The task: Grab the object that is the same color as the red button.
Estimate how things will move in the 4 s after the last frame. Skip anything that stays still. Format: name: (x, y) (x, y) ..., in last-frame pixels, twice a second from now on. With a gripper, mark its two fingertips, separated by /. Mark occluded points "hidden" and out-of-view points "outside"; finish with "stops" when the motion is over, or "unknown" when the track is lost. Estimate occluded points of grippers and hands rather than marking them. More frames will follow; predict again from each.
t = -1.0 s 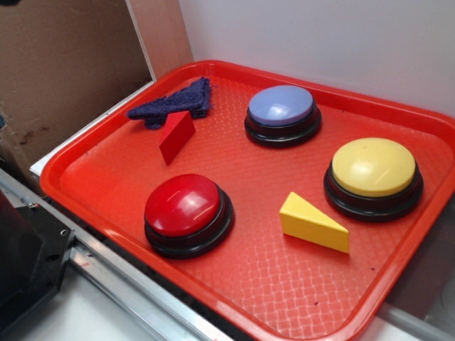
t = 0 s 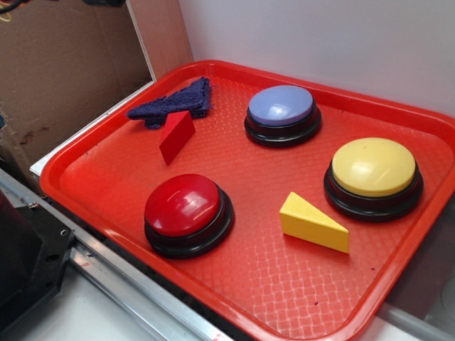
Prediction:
red triangular block: (176, 136) (176, 136) (176, 136) (176, 136) (176, 136) (175, 133) (168, 120) (162, 108) (158, 100)
robot gripper: (40, 0)/(104, 2) (34, 7)/(95, 6) (48, 14)/(110, 13) (111, 55)/(172, 62) (102, 82)/(160, 91) (131, 100)/(183, 110) (133, 98)/(179, 107) (136, 96)/(175, 105) (137, 95)/(173, 104)

